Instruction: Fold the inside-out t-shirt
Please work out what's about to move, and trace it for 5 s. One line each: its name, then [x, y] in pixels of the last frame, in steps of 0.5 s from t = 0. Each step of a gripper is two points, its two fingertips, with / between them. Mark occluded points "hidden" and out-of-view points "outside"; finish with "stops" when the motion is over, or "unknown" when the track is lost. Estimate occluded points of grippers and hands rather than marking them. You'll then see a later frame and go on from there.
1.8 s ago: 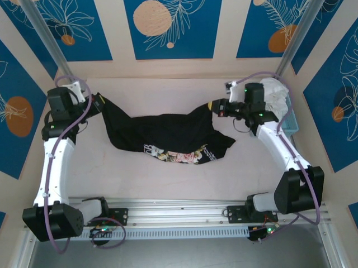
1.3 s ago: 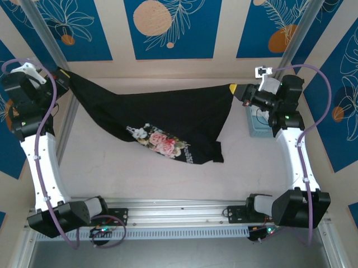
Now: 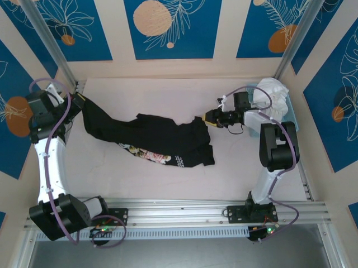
black floral t-shirt: [152, 136] [152, 136] [152, 136] [152, 136] [152, 136] [152, 136] [157, 130] [166, 101] [167, 88] [141, 54] [128, 85]
robot's left gripper: [81, 98]/[81, 98] [82, 99]/[82, 99] [83, 99]/[83, 99] [83, 99]/[83, 99] [83, 99]/[83, 99] [83, 99]/[83, 99] [83, 93]/[83, 93] [41, 52]/[41, 52] [89, 55]/[89, 55] [30, 5]/[30, 5] outside
robot's right gripper: [202, 119]/[206, 121] [206, 130]/[211, 132] [203, 134]/[208, 136] [204, 133]/[206, 134] [206, 133]/[208, 134] [207, 134]/[207, 134] [225, 100]/[226, 100] [284, 71]/[285, 71] [249, 63]/[250, 63] [269, 22]/[269, 22] [300, 49]/[300, 49]

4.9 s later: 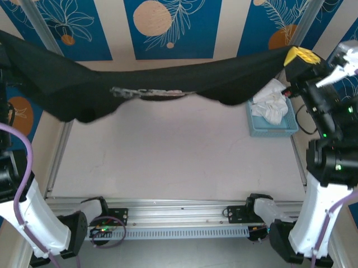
black floral t-shirt: [123, 80] [148, 106] [162, 123] [161, 126] stops
robot's left gripper: outside [55, 10]/[55, 10] [103, 54]/[109, 52] [118, 76]/[131, 71] [202, 141]/[208, 152] [212, 151]/[213, 155] [211, 153]/[211, 153] [210, 155]/[210, 156] [204, 149]/[204, 149] [199, 146]/[199, 146] [199, 142]/[199, 142]
robot's right gripper: [294, 47]/[294, 47] [271, 35]/[271, 35] [226, 57]/[230, 57] [222, 108]/[230, 110] [223, 148]/[232, 150] [230, 148]/[230, 148] [222, 146]/[226, 147] [218, 152]/[222, 154] [220, 139]/[220, 139] [222, 130]/[222, 131] [220, 135]/[224, 136]

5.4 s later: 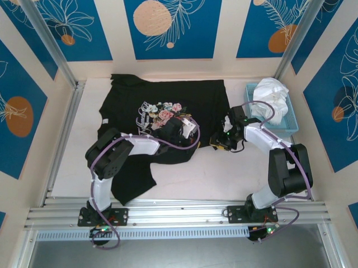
robot's right gripper: [212, 144]/[218, 146] [211, 142]/[216, 144] [212, 143]/[216, 145] [216, 143]/[217, 143] [221, 141]/[223, 142] [211, 142]/[216, 144] [209, 142]/[215, 144] [215, 141]/[215, 141] [224, 135]/[224, 135] [219, 129]/[219, 129] [226, 135]/[227, 135]

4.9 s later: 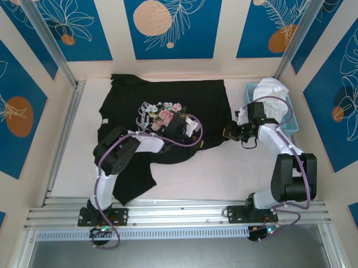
black floral t-shirt: [159, 126] [159, 126] [160, 123] [166, 118] [168, 116] [168, 116] [167, 117] [168, 114] [163, 106] [163, 98] [163, 90]
robot's left gripper: [202, 142]/[202, 142] [178, 141]/[185, 144] [147, 139]/[156, 137] [164, 126]/[173, 124] [160, 164]/[169, 168] [159, 179]/[168, 184] [165, 182]/[167, 183] [152, 158]/[152, 158] [105, 96]/[106, 96] [65, 42]/[65, 42] [99, 51]/[99, 51]
robot's right gripper: [224, 134]/[224, 134] [229, 132]/[229, 132] [232, 128]/[232, 128] [241, 124]/[241, 125] [237, 125]/[237, 125] [235, 127]/[235, 127] [235, 128]/[235, 128] [234, 123]/[234, 123] [244, 100]/[245, 100] [269, 83]/[270, 83] [243, 71]/[243, 71]

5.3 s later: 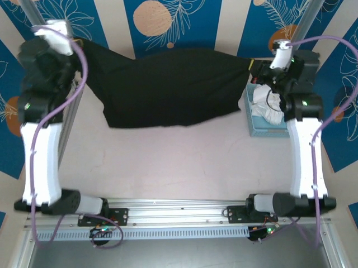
black floral t-shirt: [164, 85] [140, 112] [164, 141] [158, 134] [158, 130] stops
robot's left gripper: [76, 41]/[76, 41] outside [82, 17]/[82, 17] [118, 62]/[128, 62] [111, 86]/[126, 80] [116, 130]/[130, 122] [122, 144]/[137, 137] [120, 156]/[136, 151] [116, 176]/[128, 171] [110, 199]/[122, 192] [119, 197]/[123, 195]
robot's right gripper: [253, 62]/[253, 62] [298, 73]/[298, 73] [261, 55]/[261, 55] [219, 73]/[223, 74] [208, 100]/[214, 101] [214, 124]/[220, 127] [232, 147]/[240, 151] [234, 153]/[239, 156] [233, 148]/[234, 148] [231, 145]/[231, 145] [231, 145]/[231, 145]

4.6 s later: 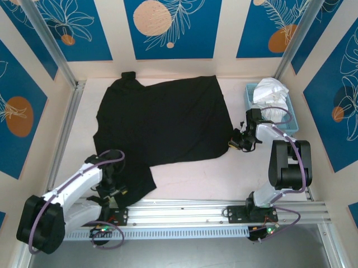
black floral t-shirt: [157, 130] [157, 130] [158, 126] [159, 118] [160, 112] [160, 109] [160, 109] [166, 113] [175, 120] [179, 123] [179, 123]
robot's left gripper: [111, 200]/[122, 194] [121, 196]/[123, 195] [116, 167]/[116, 167] [100, 144]/[100, 144] [100, 128]/[100, 128] [99, 108]/[102, 105] [103, 124]/[110, 116] [114, 139]/[121, 132] [121, 147]/[130, 141] [114, 146]/[121, 139] [114, 150]/[121, 143]
robot's right gripper: [231, 145]/[231, 145] [231, 145]/[232, 145] [234, 142]/[234, 142] [235, 129]/[235, 129] [229, 117]/[230, 117] [224, 100]/[226, 101] [214, 113]/[220, 114] [221, 124]/[226, 124] [232, 145]/[239, 146] [149, 139]/[155, 130] [140, 147]/[143, 137]

